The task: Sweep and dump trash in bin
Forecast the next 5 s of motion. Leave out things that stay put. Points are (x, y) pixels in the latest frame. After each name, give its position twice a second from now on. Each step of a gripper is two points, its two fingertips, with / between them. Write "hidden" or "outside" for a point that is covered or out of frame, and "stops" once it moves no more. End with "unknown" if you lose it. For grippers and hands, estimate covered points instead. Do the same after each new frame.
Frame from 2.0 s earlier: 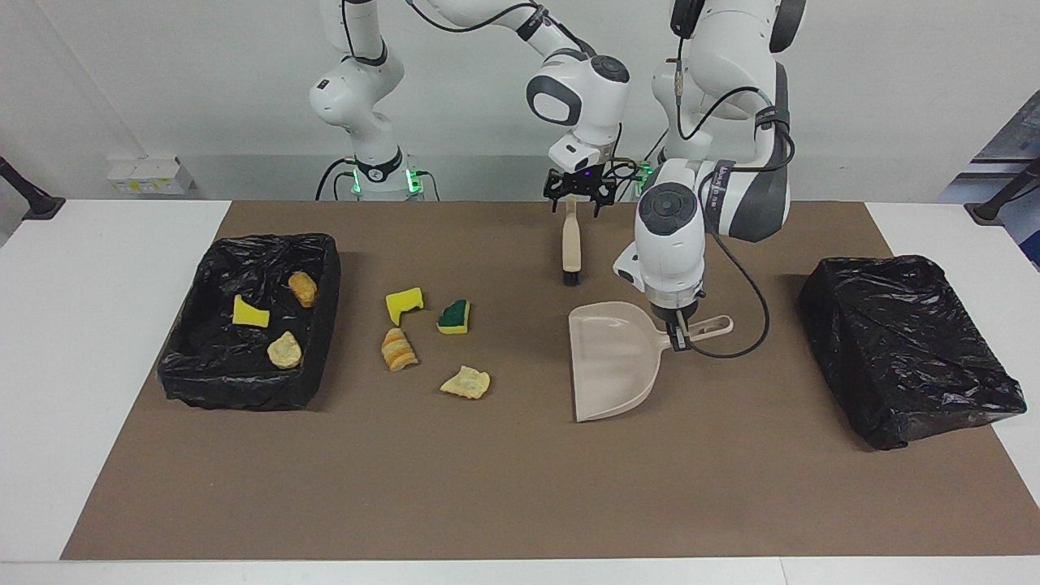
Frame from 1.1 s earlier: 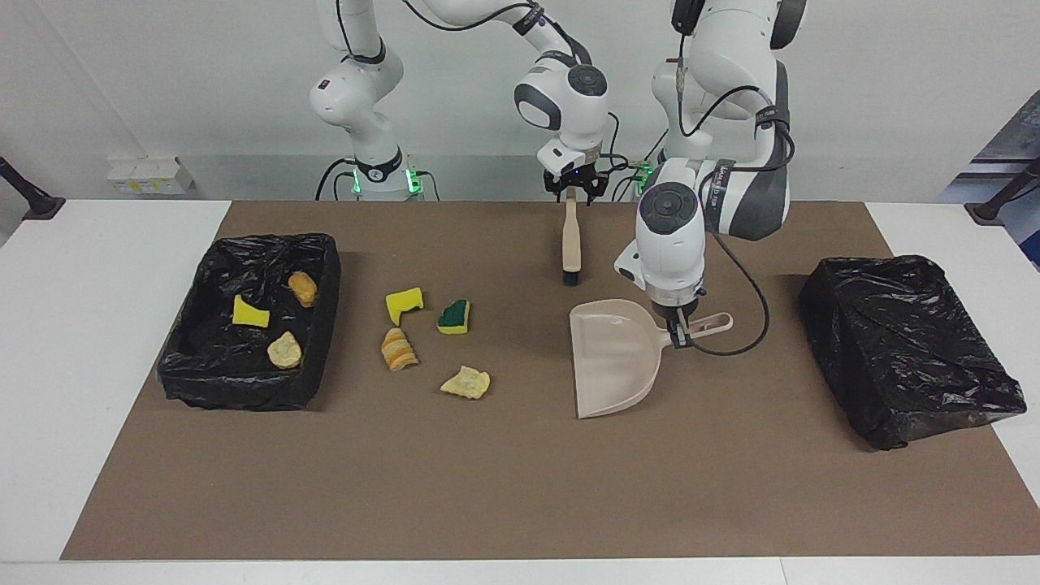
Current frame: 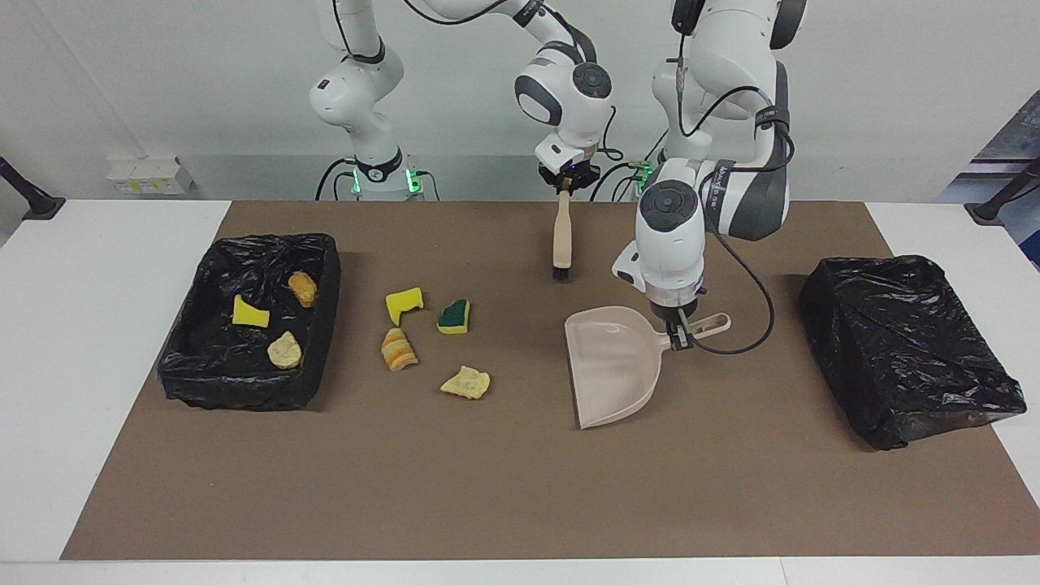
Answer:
beige hand brush: (562, 236) (535, 232) (476, 250) (392, 282) (371, 292) (408, 297) (452, 305) (498, 312) (549, 295) (543, 282) (470, 300)
beige dustpan: (621, 362) (614, 358) (617, 353) (618, 351) (613, 342) (611, 338) (607, 334) (606, 324) (607, 326) (605, 335) (603, 338)
yellow sponge piece: (405, 304) (405, 304) (405, 304) (405, 304) (405, 304) (436, 309) (476, 316) (523, 323) (579, 309) (593, 313) (593, 316)
green and yellow sponge piece: (453, 317) (453, 317) (453, 317) (453, 317) (453, 317) (471, 323) (501, 333) (537, 346) (573, 349) (591, 357) (593, 360)
striped croissant piece: (398, 349) (398, 349) (398, 349) (398, 349) (398, 349) (417, 356) (433, 366) stops
robot's left gripper: (673, 334)/(678, 348) (666, 329)/(670, 343) (668, 323)/(672, 337) (668, 322)/(673, 335) (663, 314)/(667, 327) (662, 313)/(666, 326) (654, 307)/(658, 320) stops
robot's right gripper: (559, 193)/(570, 194) (539, 188)/(551, 189) (482, 202)/(494, 205) (402, 230)/(414, 233) (378, 243)/(390, 245) (407, 251)/(418, 254) (462, 257)/(473, 260) (510, 263)/(521, 265) (556, 246)/(567, 246) (563, 221)/(575, 220) (469, 251)/(481, 253)

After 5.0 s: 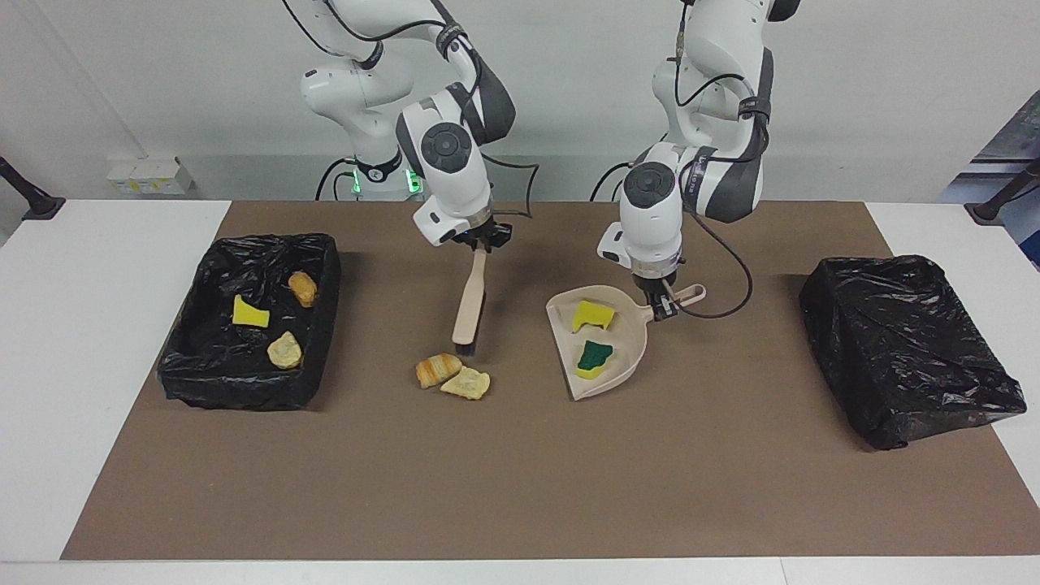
beige hand brush: (471, 299) (454, 321) (436, 342) (495, 338) (545, 323) (559, 303) (522, 314) (513, 346) (552, 344) (539, 329) (510, 310)
beige dustpan: (603, 338) (603, 347) (603, 356) (598, 354) (594, 352) (593, 351) (592, 353) (591, 354) (591, 354) (596, 345) (648, 308)
yellow sponge piece: (593, 315) (593, 323) (593, 331) (588, 331) (601, 333) (610, 337) (605, 338) (605, 338) (603, 333) (606, 326) (660, 289)
green and yellow sponge piece: (593, 359) (595, 369) (596, 378) (591, 377) (596, 373) (600, 370) (597, 371) (597, 372) (607, 360) (611, 351) (664, 316)
striped croissant piece: (437, 370) (452, 366) (466, 361) (518, 345) (568, 335) (589, 327) (578, 327) (574, 328) (579, 326) (583, 318) (637, 280)
pale bread piece: (465, 382) (475, 384) (486, 387) (525, 393) (553, 397) (559, 397) (557, 398) (562, 398) (591, 374) (588, 355) (635, 317)
robot's left gripper: (653, 307)/(659, 319) (658, 309)/(664, 321) (655, 323)/(662, 335) (652, 324)/(658, 337) (645, 321)/(651, 334) (645, 321)/(651, 334) (643, 323)/(649, 336) (643, 325)/(649, 337) (643, 324)/(649, 337) (646, 323)/(651, 336) (686, 295)/(690, 308)
robot's right gripper: (474, 249)/(486, 251) (394, 276)/(407, 277) (420, 292)/(432, 291) (481, 288)/(493, 286) (529, 286)/(540, 283) (554, 258)/(565, 254) (490, 261)/(502, 258) (482, 312)/(494, 308) (522, 295)/(533, 290) (506, 279)/(518, 275) (467, 254)/(480, 252)

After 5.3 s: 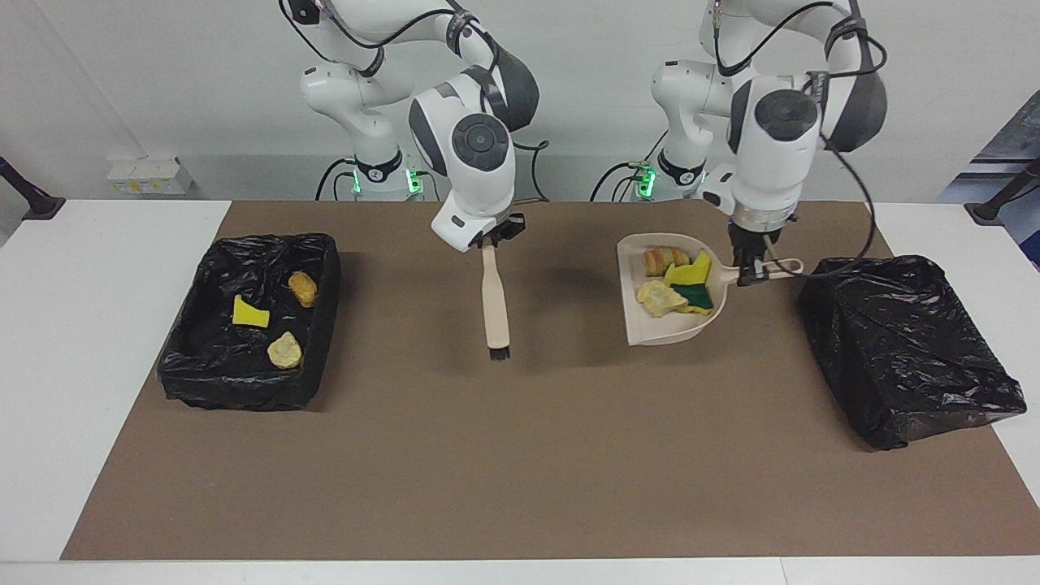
beige hand brush: (494, 301) (558, 265) (578, 265) stops
beige dustpan: (676, 288) (850, 249) (962, 260) (972, 303) (970, 309) (976, 304) (987, 298) (1003, 285) (933, 300) (781, 304) (686, 324)
yellow sponge piece: (689, 270) (858, 225) (973, 229) (980, 275) (970, 284) (955, 288) (932, 293) (927, 297) (900, 291) stops
green and yellow sponge piece: (692, 297) (879, 257) (1005, 262) (1003, 304) (989, 312) (980, 315) (964, 323) (938, 336) (918, 335) stops
striped croissant piece: (665, 260) (819, 223) (924, 232) (939, 272) (935, 279) (919, 287) (896, 298) stops
pale bread piece: (660, 297) (840, 257) (963, 266) (960, 311) (945, 321) (923, 330) (886, 346) stops
robot's left gripper: (744, 269)/(748, 282) (919, 220)/(931, 232) outside outside outside outside outside outside (1011, 254)/(1022, 269) (840, 267)/(847, 282) (734, 277)/(744, 291)
robot's right gripper: (481, 245)/(494, 244) (543, 220)/(554, 219) (566, 223)/(577, 223) (566, 222)/(581, 222) (541, 216)/(583, 215) (466, 207)/(515, 204) (388, 218)/(440, 212) (302, 226)/(356, 213) (215, 226)/(274, 225) (215, 214)/(270, 220) (220, 207)/(276, 210)

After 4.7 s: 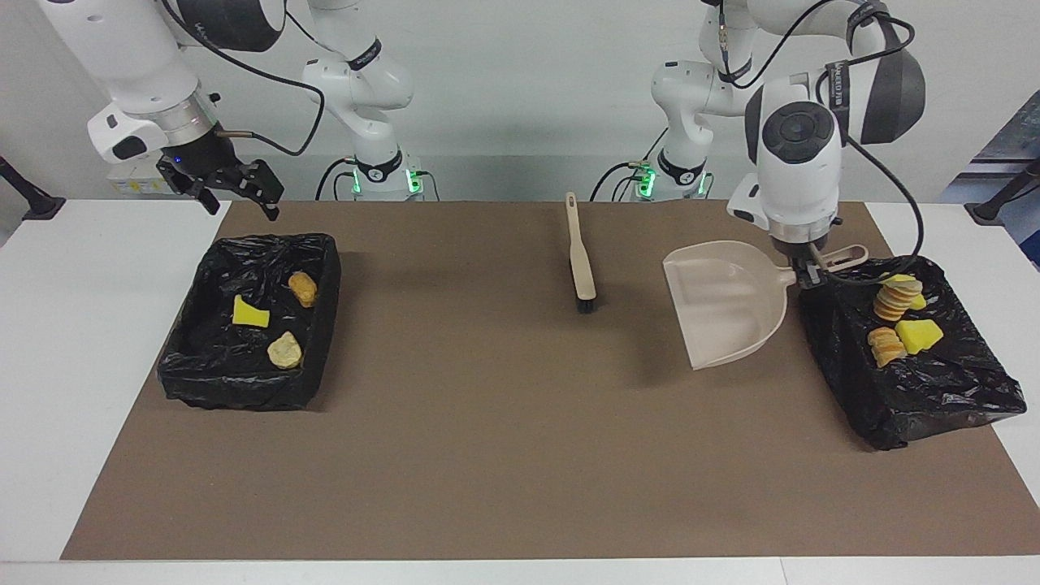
beige dustpan: (733, 301) (658, 339) (629, 368) (621, 383) (606, 398) (587, 411) stops
robot's left gripper: (799, 267)/(806, 282) (703, 287)/(714, 299) (643, 299)/(660, 305) (606, 318)/(623, 318) (590, 334)/(606, 335) (576, 351)/(592, 351) (563, 342)/(600, 343) (626, 291)/(676, 290) (775, 221)/(828, 227) (825, 199)/(881, 205) (826, 195)/(885, 201)

